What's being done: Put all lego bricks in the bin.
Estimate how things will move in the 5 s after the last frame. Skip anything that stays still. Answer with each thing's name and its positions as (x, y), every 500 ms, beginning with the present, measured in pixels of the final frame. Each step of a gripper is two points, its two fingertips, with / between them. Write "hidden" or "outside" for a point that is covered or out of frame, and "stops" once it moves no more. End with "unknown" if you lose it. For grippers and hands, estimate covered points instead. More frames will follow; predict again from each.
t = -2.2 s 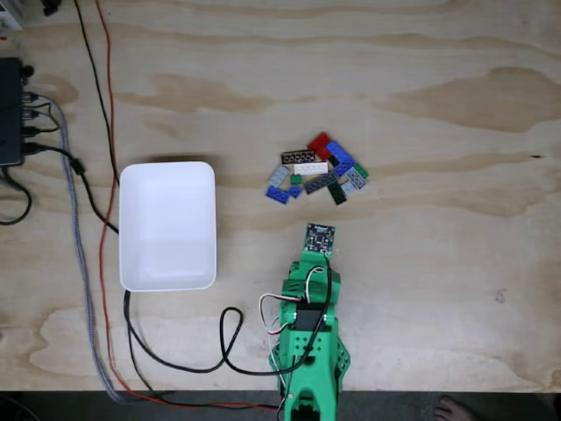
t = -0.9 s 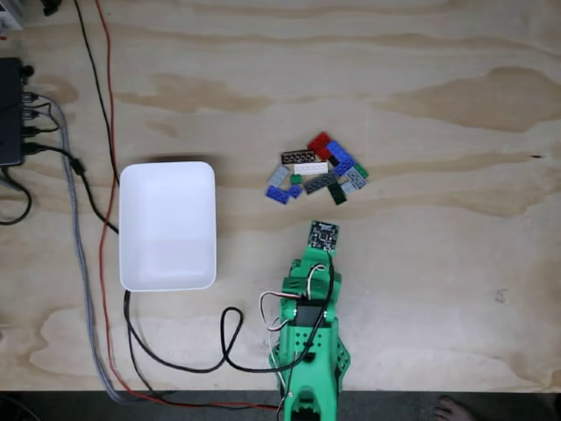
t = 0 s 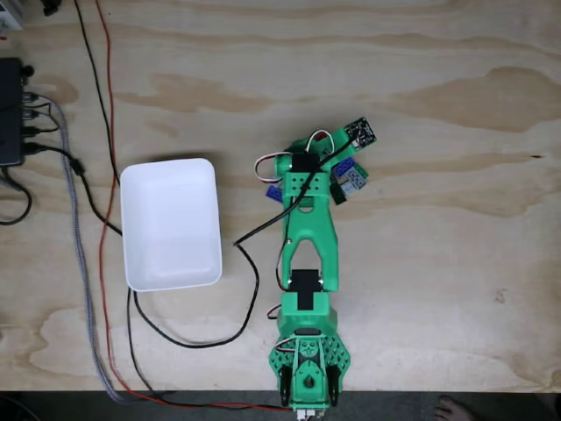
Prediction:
blue rectangular brick: (277, 195) hidden hidden hidden (267, 247) hidden hidden hidden hidden hidden (177, 232)
light gray rectangular brick: (278, 176) hidden hidden hidden (269, 220) hidden hidden hidden hidden (269, 220) hidden
gripper: (311, 167)/(304, 151) (312, 160)/(306, 149) (308, 157)/(306, 152) (235, 173)/(231, 170) (187, 197)/(170, 189) (300, 222)/(285, 209) (269, 238)/(259, 225) (274, 249)/(264, 240) (270, 238)/(266, 234) (205, 217)/(200, 216) (241, 188)/(223, 179)

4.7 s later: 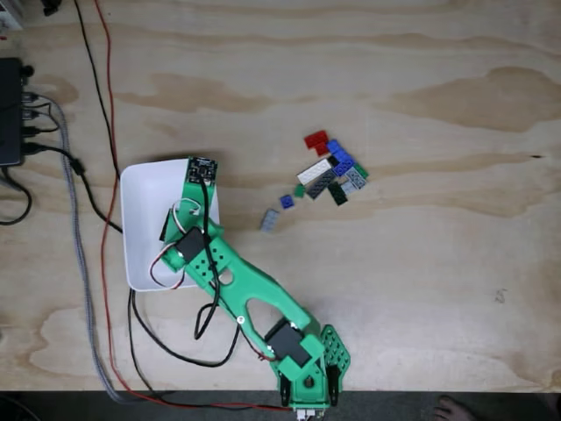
light gray rectangular brick: (269, 220) hidden hidden hidden hidden hidden (209, 239) stops
gripper: (193, 222)/(181, 219) (304, 207)/(290, 197) (287, 215)/(270, 206) (273, 218)/(266, 215) (265, 199)/(260, 197) (193, 219)/(183, 218) (296, 200)/(282, 193) (308, 215)/(294, 215) (294, 203)/(280, 205) (298, 192)/(286, 194) (292, 195)/(287, 196)

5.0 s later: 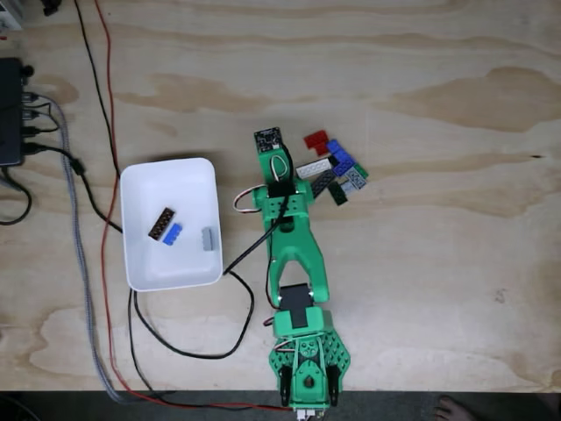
gripper: (292, 195)/(287, 196) (218, 179)/(212, 179) (184, 190)/(162, 189) (293, 181)/(286, 169) (299, 189)/(294, 176) (306, 188)/(300, 175) (299, 189)/(297, 184) (304, 190)/(301, 186) (248, 186)/(244, 183) (175, 225)/(163, 223) (315, 208)/(303, 197)

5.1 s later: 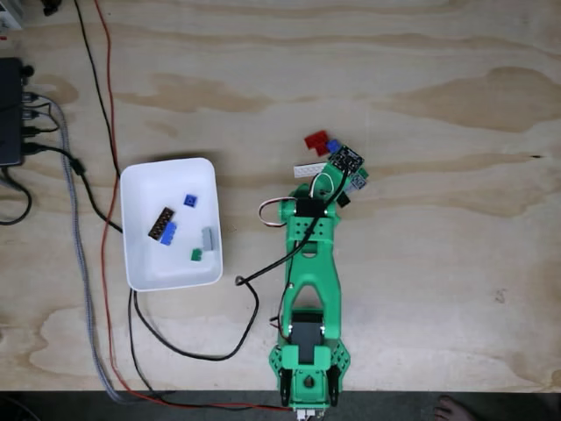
small blue square brick: (190, 200) (190, 200) (190, 200) (190, 200) (190, 200) hidden (204, 198) (204, 198) (204, 198) (204, 198) hidden
long dark gray brick: hidden hidden hidden hidden (206, 182) hidden (193, 214) (193, 214) (193, 214) (193, 214) hidden
dark green brick: (340, 196) hidden hidden (358, 189) (358, 189) (358, 189) hidden hidden hidden hidden hidden
green brick: (360, 171) (360, 171) (367, 167) (375, 164) (376, 163) (376, 163) hidden (376, 163) stops
light gray rectangular brick: (355, 178) (357, 178) (364, 174) (370, 171) (372, 170) (372, 170) hidden (372, 170) stops
small gray square brick: (348, 187) hidden hidden (361, 176) (361, 176) (361, 176) hidden (360, 175) stops
gripper: (318, 211)/(305, 200) (334, 202)/(321, 191) (332, 185)/(318, 174) (341, 180)/(337, 176) (217, 179)/(211, 177) (183, 201)/(166, 197) (333, 212)/(314, 197) (364, 208)/(348, 192) (370, 195)/(361, 185) (257, 192)/(243, 187) (201, 220)/(184, 216)

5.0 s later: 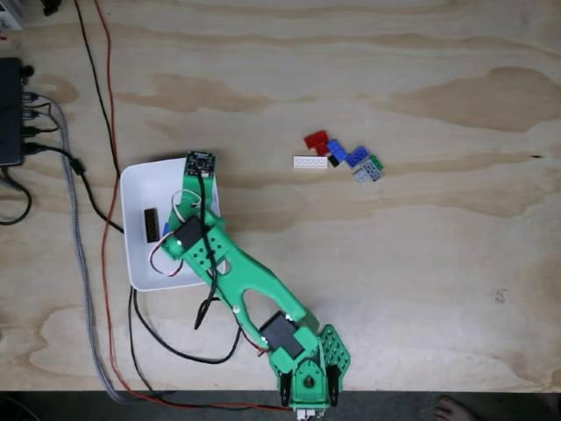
blue rectangular brick: (167, 234) (167, 234) (167, 234) (167, 234) (167, 234) (172, 235) (178, 235) (178, 235) (178, 235) hidden hidden
long white brick: (310, 162) (310, 162) (310, 162) hidden hidden hidden (147, 232) stops
red rectangular brick: (316, 139) (316, 139) hidden hidden hidden hidden hidden hidden hidden (178, 193) (171, 267)
small red square brick: (322, 149) hidden hidden hidden hidden hidden (322, 149) (323, 146) hidden (343, 167) (343, 167)
small black brick: (333, 161) (333, 161) (333, 161) (333, 161) (333, 161) (333, 161) (333, 161) (333, 161) hidden (337, 175) (337, 175)
small blue square brick: (333, 146) (333, 146) hidden hidden (333, 146) (333, 146) (333, 146) (336, 146) (348, 147) stops
small blue square brick: (340, 154) (340, 154) (340, 154) hidden (340, 154) (340, 154) (340, 154) (342, 157) (350, 170) (351, 176) (351, 176)
gripper: (201, 220)/(184, 216) (278, 172)/(259, 156) (293, 162)/(285, 141) (315, 172)/(312, 158) (265, 181)/(261, 177) (165, 225)/(148, 222) (290, 148)/(278, 128) (309, 149)/(301, 130) (325, 159)/(323, 154) (184, 191)/(179, 189) (179, 208)/(158, 199)

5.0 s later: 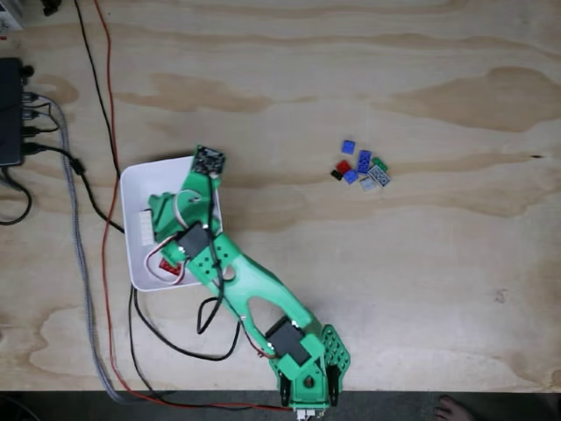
small black brick: (337, 175) (337, 175) hidden hidden hidden (189, 240) stops
blue rectangular brick: (364, 161) (364, 161) (364, 160) (367, 155) (367, 155) (367, 155) (367, 155) (368, 155) (372, 144) stops
gripper: (179, 208)/(158, 199) (320, 205)/(303, 198) (347, 177)/(332, 170) (353, 177)/(348, 175) (244, 189)/(238, 188) (198, 221)/(173, 215) (326, 198)/(306, 191) (359, 173)/(341, 165) (360, 166)/(347, 160) (351, 170)/(346, 168) (356, 166)/(342, 160)

